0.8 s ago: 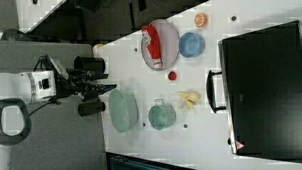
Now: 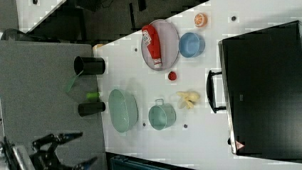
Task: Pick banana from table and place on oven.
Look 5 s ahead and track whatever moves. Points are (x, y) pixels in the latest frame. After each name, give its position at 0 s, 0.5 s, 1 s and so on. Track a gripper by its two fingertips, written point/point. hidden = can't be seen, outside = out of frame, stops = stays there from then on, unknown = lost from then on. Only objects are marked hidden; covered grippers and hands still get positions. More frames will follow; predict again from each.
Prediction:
peeled yellow toy banana: (189, 99) (189, 99) (189, 99) (189, 99) (181, 97) (166, 92) (154, 87) (172, 94) (189, 100) (217, 95) (245, 90)
black robot gripper: (83, 134)/(97, 158) (133, 100)/(146, 117) (162, 92)/(174, 107) (176, 93)/(187, 107) (177, 93)/(186, 104) (164, 90)/(170, 97) (153, 88)/(157, 92) (171, 94)/(175, 98) (189, 100)/(193, 105) (219, 96)/(223, 101) (238, 92)/(243, 96)

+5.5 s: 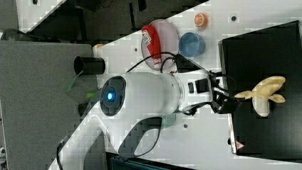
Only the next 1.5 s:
black robot gripper: (239, 95)/(245, 99) (190, 100)/(196, 108) (140, 106)/(147, 118) (91, 111)/(98, 127)

